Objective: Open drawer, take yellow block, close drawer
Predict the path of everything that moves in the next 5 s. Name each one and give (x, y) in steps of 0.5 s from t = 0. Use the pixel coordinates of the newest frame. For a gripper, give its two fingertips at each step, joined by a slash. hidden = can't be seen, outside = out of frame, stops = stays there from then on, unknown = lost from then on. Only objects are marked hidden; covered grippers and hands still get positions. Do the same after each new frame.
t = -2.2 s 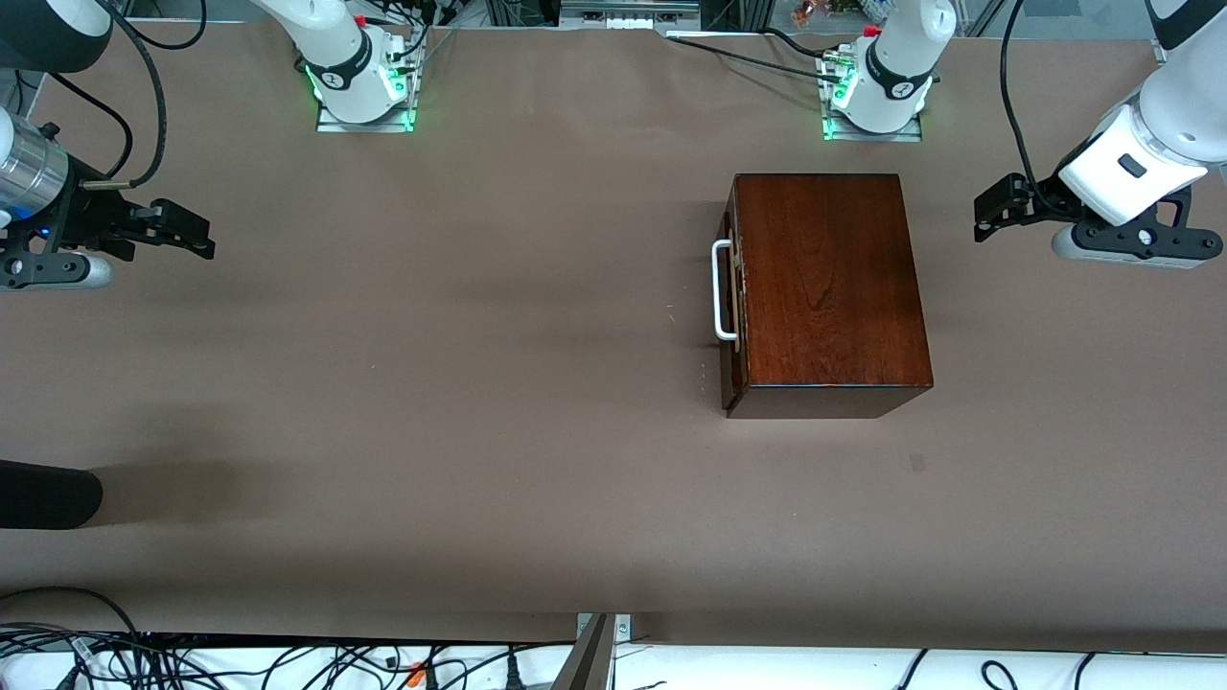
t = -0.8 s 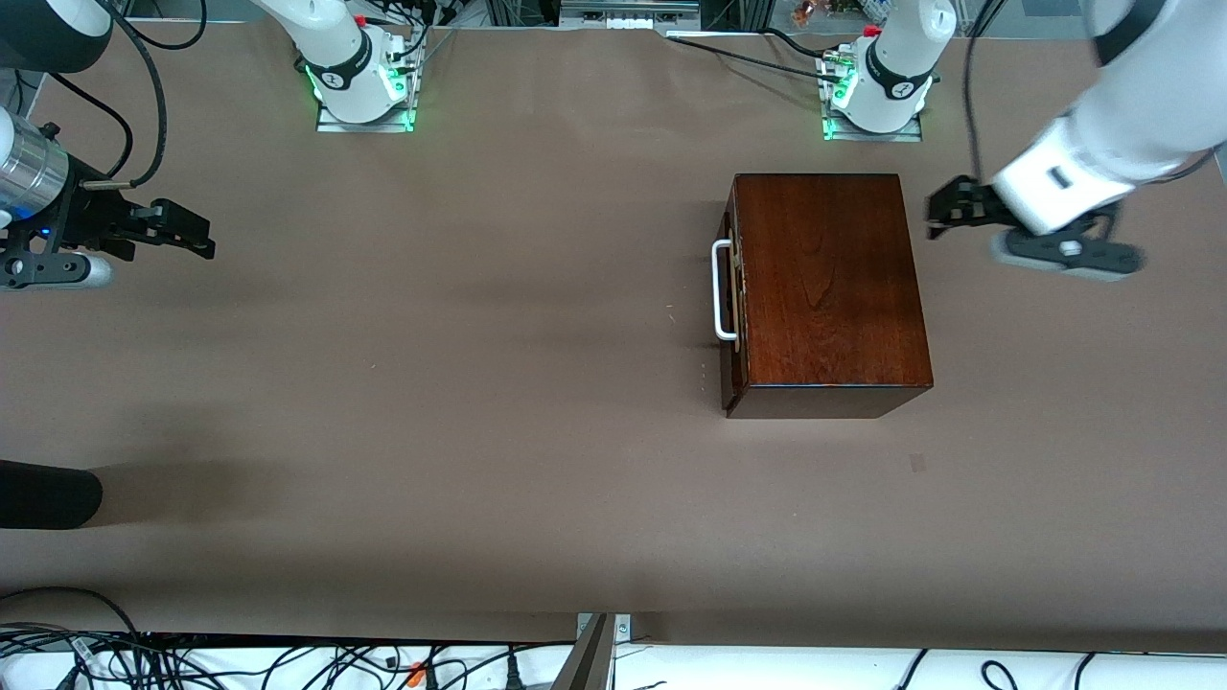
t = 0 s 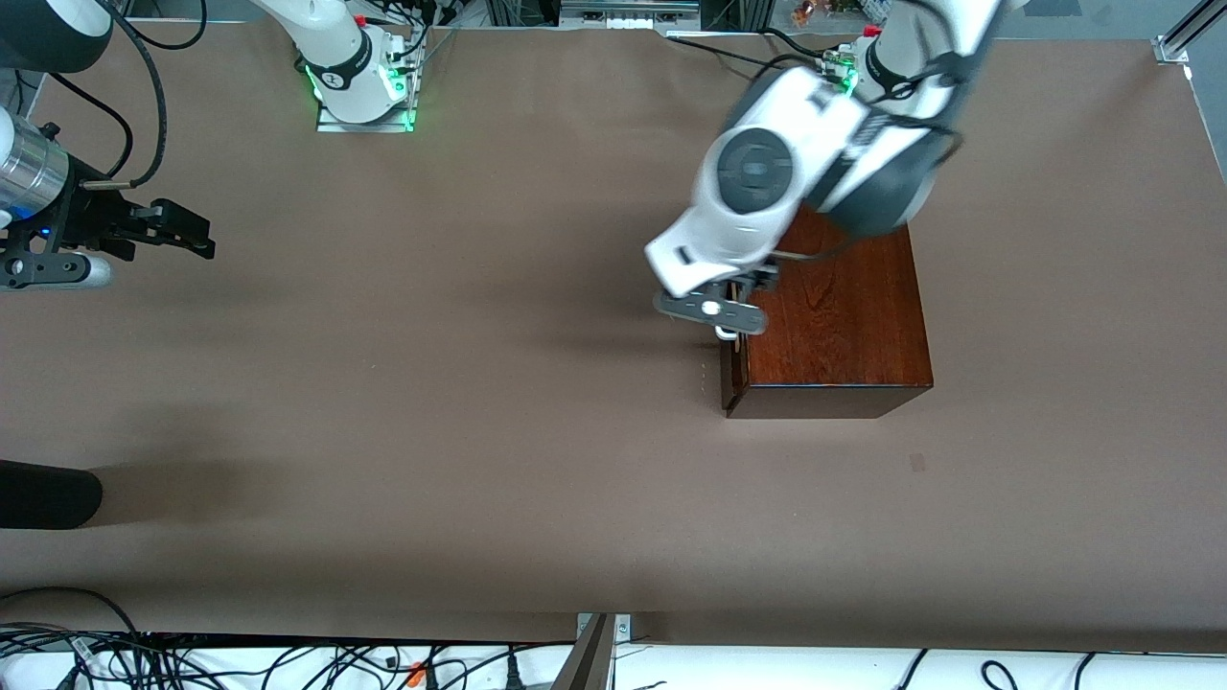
wooden drawer with white handle: (801, 291) (801, 291) (801, 291) (801, 291) (799, 291) (785, 291) (759, 291) (744, 291) stops
robot's left gripper: (681, 271)/(742, 285) (658, 287)/(713, 292) (669, 302)/(721, 301) (672, 308)/(721, 302) (665, 310)/(716, 302) (646, 311)/(698, 302) (613, 307)/(666, 301) (601, 305)/(655, 300) (592, 307)/(646, 303) (587, 294)/(641, 289) (604, 277)/(660, 276)

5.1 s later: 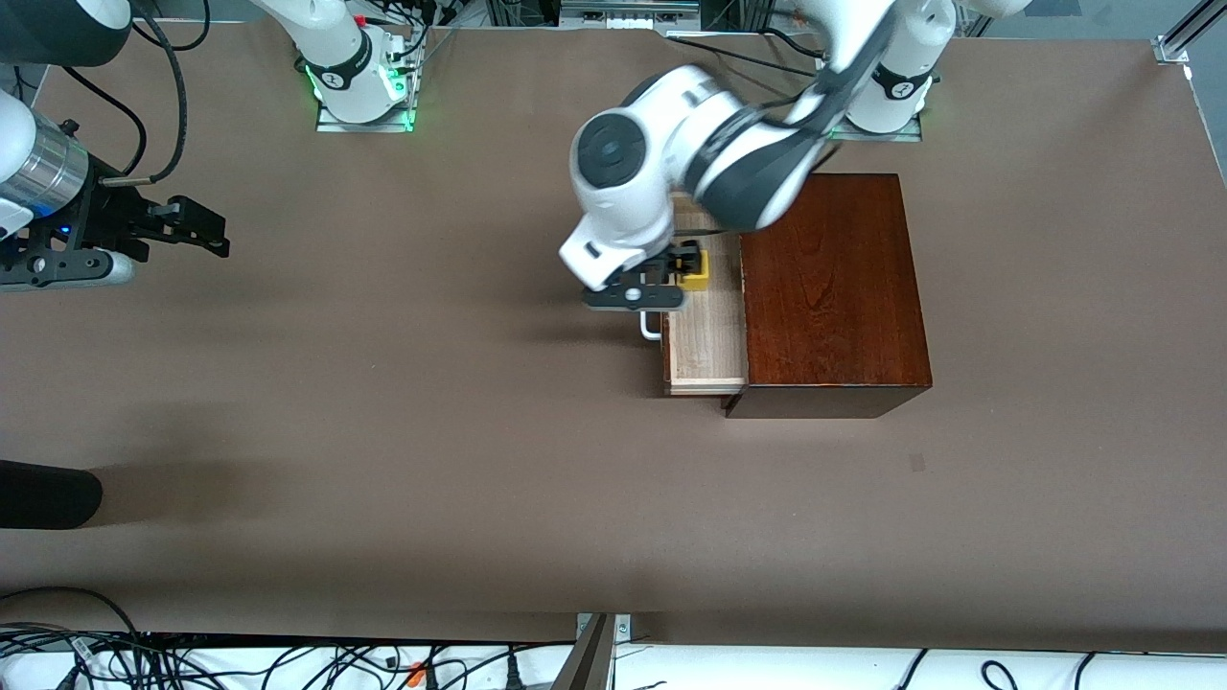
yellow block: (692, 268) (692, 268) (692, 268) (692, 268) (692, 268) (692, 268) (692, 268) (692, 268) (692, 265) (685, 254) (579, 287)
robot's left gripper: (618, 274)/(677, 275) (755, 267)/(828, 280) (900, 267)/(977, 283) (958, 265)/(1030, 272) (971, 244)/(1048, 250) stops
robot's right gripper: (149, 254)/(223, 250) (186, 253)/(260, 244) (334, 239)/(397, 202) (565, 242)/(592, 187) (686, 260)/(694, 210) (693, 272)/(695, 225) (690, 278)/(691, 231) (686, 283)/(687, 237) (689, 278)/(689, 246) (683, 269)/(685, 240) (609, 275)/(622, 242)

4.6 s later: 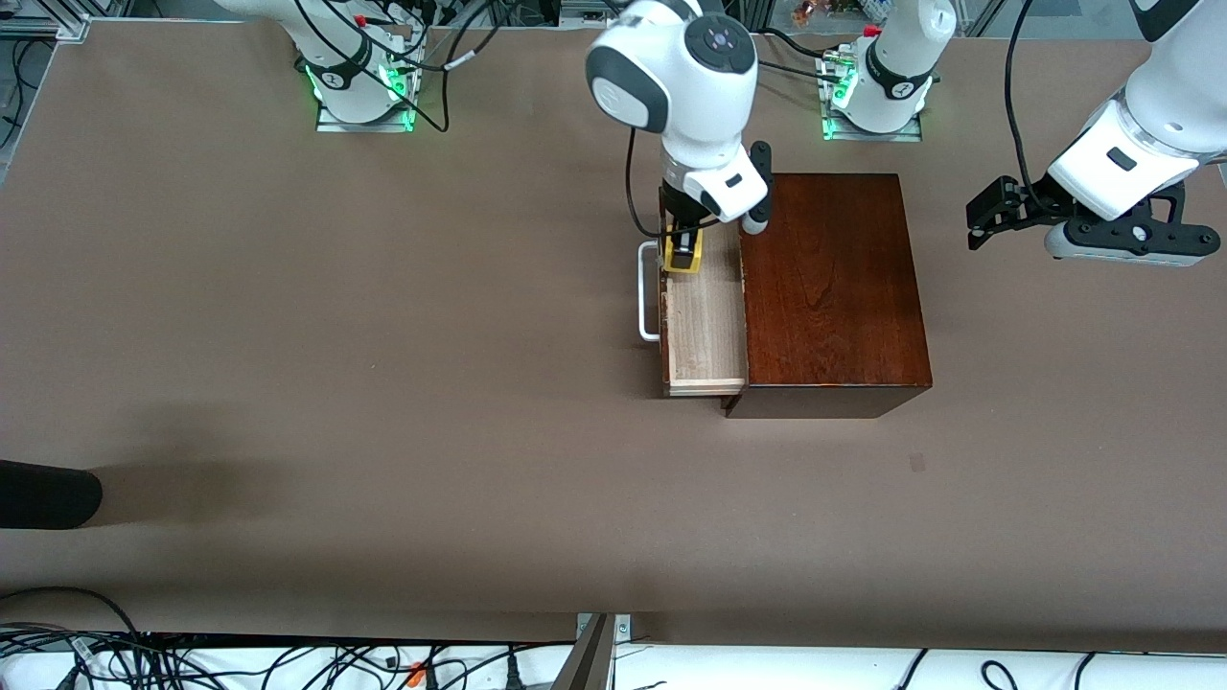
yellow block: (683, 251) (551, 297) (400, 358) (356, 362) (353, 343) (350, 338) (346, 344) stops
robot's left gripper: (973, 243)/(1051, 250) (973, 243)/(1051, 250) (973, 243)/(1051, 250) (973, 242)/(1051, 250) (972, 242)/(1050, 249) (910, 242)/(983, 255) (770, 235)/(832, 266) (640, 261)/(672, 313) (621, 285)/(622, 313) (622, 306)/(622, 306) (638, 300)/(638, 301)
robot's right gripper: (679, 265)/(681, 235) (562, 292)/(578, 257) (347, 375)/(377, 343) (326, 359)/(357, 342) (332, 334)/(362, 327) (334, 334)/(362, 331) (332, 342)/(360, 340) (283, 356)/(335, 354) (216, 296)/(278, 289) (162, 259)/(233, 249) (156, 262)/(228, 254)

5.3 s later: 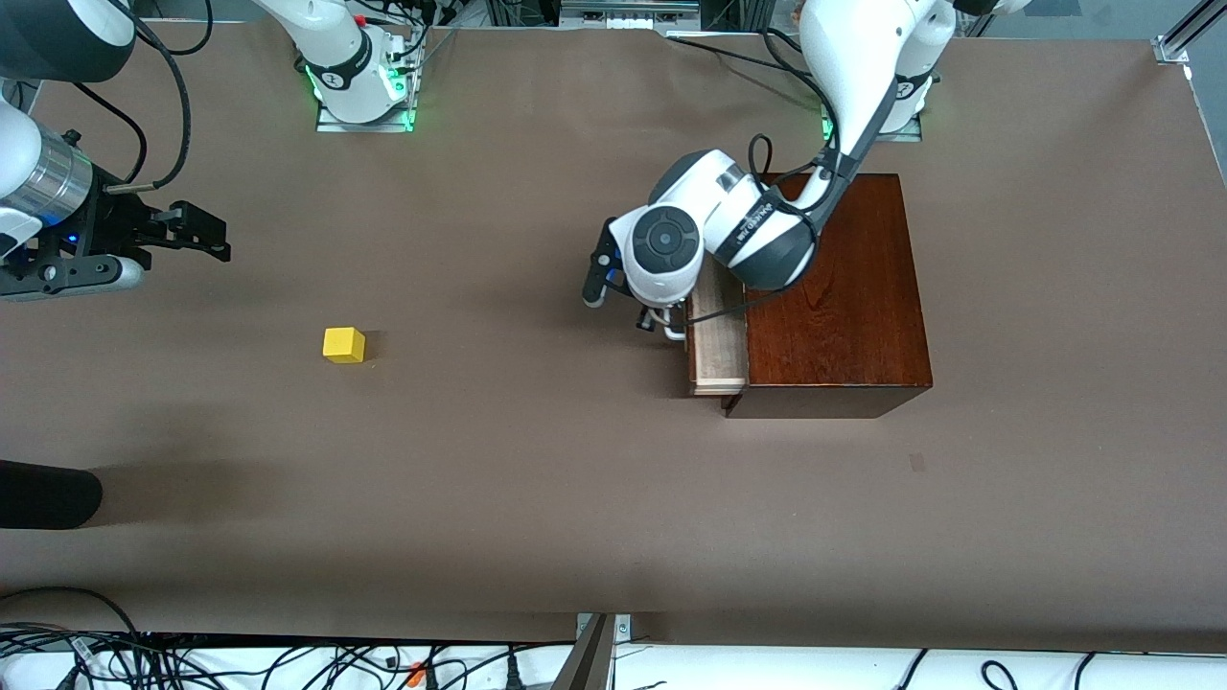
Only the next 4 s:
wooden drawer with white handle: (759, 291) (798, 291) stops
robot's left gripper: (657, 300)/(657, 300) (701, 312)/(700, 313) (706, 314)/(706, 316) (718, 283)/(724, 324) (821, 296)/(866, 356) (937, 313)/(1019, 354) (1024, 289)/(1104, 297) (1012, 271)/(1088, 282) (994, 268)/(1070, 282)

